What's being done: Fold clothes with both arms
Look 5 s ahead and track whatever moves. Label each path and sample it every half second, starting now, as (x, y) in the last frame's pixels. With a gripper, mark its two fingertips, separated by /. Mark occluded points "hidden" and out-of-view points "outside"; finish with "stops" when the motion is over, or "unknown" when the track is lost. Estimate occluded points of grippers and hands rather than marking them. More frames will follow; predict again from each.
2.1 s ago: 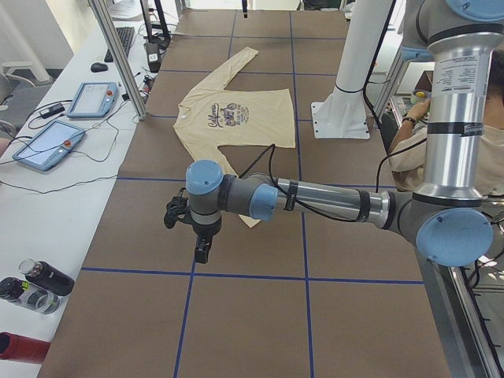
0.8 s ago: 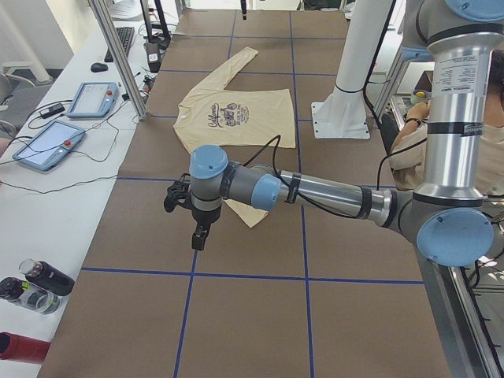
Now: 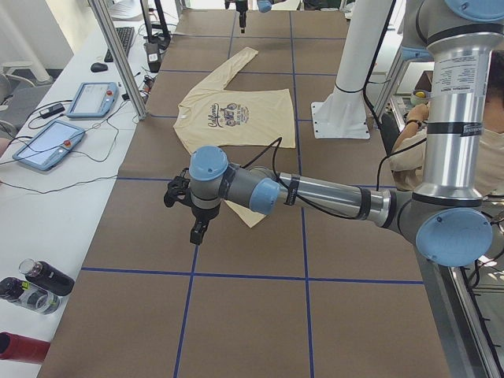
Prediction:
robot's right gripper: (243, 34)/(245, 29) (244, 44)/(246, 39) (244, 47)/(247, 42) (245, 49)/(247, 44) (246, 49)/(248, 44) (246, 49)/(248, 46) (246, 49)/(248, 46) (247, 49)/(247, 48) (245, 48)/(245, 48) (239, 46)/(239, 46) (224, 46)/(224, 46)

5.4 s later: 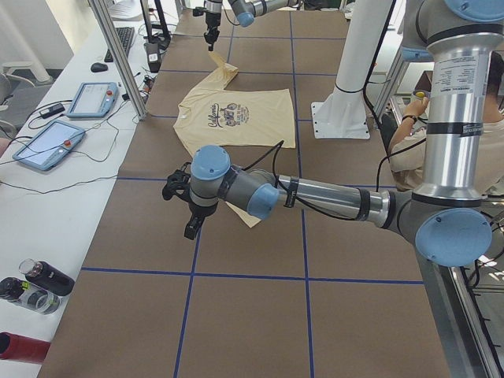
robot's left gripper: (193, 235)/(206, 211) (193, 235)/(206, 212) (193, 235)/(206, 212) (193, 236)/(206, 212) (194, 238)/(207, 214) (194, 238)/(207, 214) (193, 237)/(206, 213) (202, 225)/(212, 201) (224, 221)/(229, 199) (238, 231)/(242, 212) (243, 228)/(246, 219)
robot's right gripper: (211, 51)/(211, 51) (200, 52)/(200, 52) (197, 70)/(197, 70) (202, 94)/(202, 94) (212, 108)/(212, 108) (212, 115)/(212, 115) (209, 118)/(210, 117) (206, 113)/(210, 107) (216, 82)/(221, 77) (224, 65)/(229, 61) (225, 64)/(229, 59)

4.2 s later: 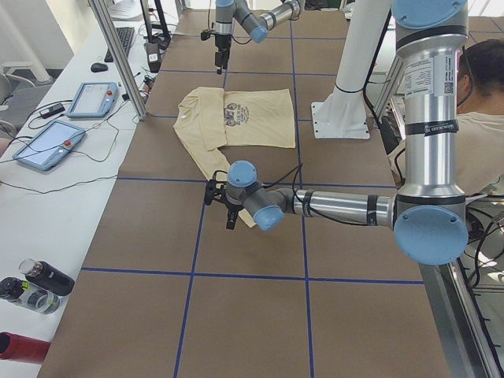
robot's left gripper: (231, 225)/(236, 204) (240, 230)/(244, 213) (245, 228)/(247, 219) (247, 228)/(249, 219) (249, 229)/(251, 220) (250, 230)/(252, 222) (253, 221)/(253, 221) (252, 190)/(252, 190) (231, 139)/(231, 139) (226, 107)/(226, 107) (228, 84)/(228, 84)
robot's right gripper: (220, 74)/(225, 69) (224, 64)/(229, 60) (225, 64)/(229, 59) (225, 64)/(229, 60) (225, 65)/(230, 61) (225, 65)/(230, 61) (225, 64)/(230, 60) (224, 59)/(229, 55) (223, 50)/(229, 46) (224, 46)/(229, 41) (223, 46)/(228, 41)

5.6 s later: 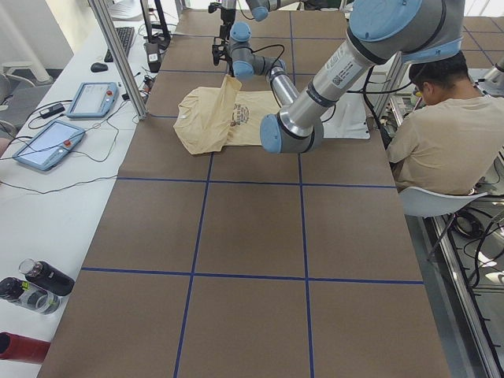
robot's left gripper: (231, 74)/(231, 74) (234, 76)/(234, 76) (235, 74)/(235, 74) (238, 74)/(238, 72) (238, 78)/(237, 67) (233, 94)/(234, 82) (224, 120)/(228, 108) (222, 134)/(227, 122) (223, 138)/(229, 125) stops
robot's right gripper: (223, 46)/(228, 41) (223, 46)/(228, 41) (223, 46)/(228, 41) (223, 47)/(228, 42) (223, 48)/(228, 43) (230, 58)/(236, 53) (252, 72)/(259, 67) (276, 84)/(282, 79) (282, 91)/(289, 85) (285, 93)/(290, 88) (286, 93)/(289, 90)

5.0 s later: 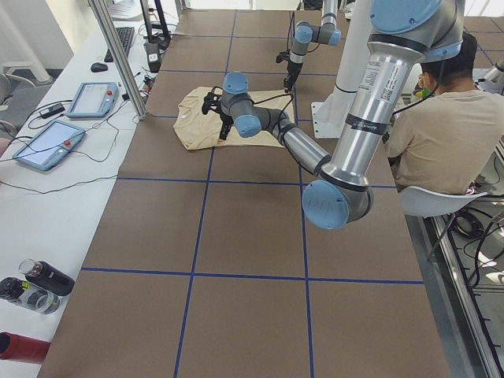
robot's left gripper: (224, 139)/(229, 126) (225, 139)/(229, 124) (248, 134)/(246, 119) (288, 144)/(283, 133) (299, 150)/(295, 143) (295, 149)/(292, 142) stops

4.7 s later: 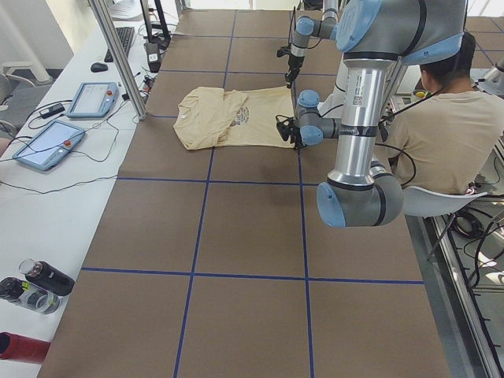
beige printed long-sleeve shirt: (232, 118) (232, 118) (233, 118) (236, 117) (245, 114) (247, 113) (236, 116) (231, 117) (228, 117) stops
robot's left gripper: (295, 149)/(292, 143) (295, 149)/(292, 144) (294, 145)/(294, 145) (299, 130)/(299, 130) (305, 121)/(305, 121) (302, 114)/(302, 114) (274, 116)/(274, 116) (249, 118)/(249, 118) (223, 122)/(223, 122) (207, 128)/(207, 128) (199, 136)/(199, 136)
robot's right gripper: (288, 88)/(289, 88) (288, 88)/(289, 88) (288, 88)/(289, 88) (292, 83)/(292, 83) (300, 71)/(301, 71) (293, 65)/(293, 65) (267, 66)/(267, 66) (242, 62)/(243, 62) (224, 65)/(224, 65) (213, 72)/(214, 72) (210, 79)/(210, 79)

